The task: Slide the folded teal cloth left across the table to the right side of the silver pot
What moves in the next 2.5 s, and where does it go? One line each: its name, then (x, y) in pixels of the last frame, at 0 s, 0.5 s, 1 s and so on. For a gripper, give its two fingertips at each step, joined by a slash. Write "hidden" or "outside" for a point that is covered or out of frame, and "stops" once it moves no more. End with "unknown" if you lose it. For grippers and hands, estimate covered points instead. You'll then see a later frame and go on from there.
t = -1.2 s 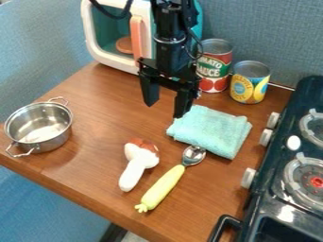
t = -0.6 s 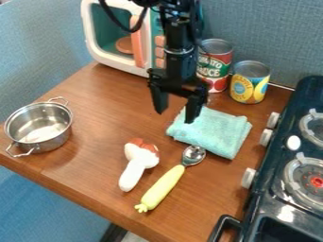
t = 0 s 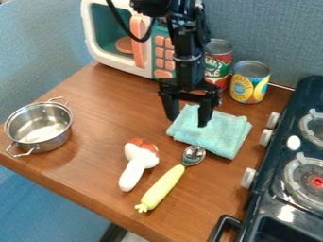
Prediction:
folded teal cloth: (209, 131) (208, 130) (202, 125) (158, 112) (127, 110) (119, 111)
black robot gripper: (173, 121)/(201, 127) (173, 121)/(202, 129) (167, 118)/(196, 128) (124, 104)/(152, 115) (93, 103)/(121, 112) (91, 96)/(120, 102)

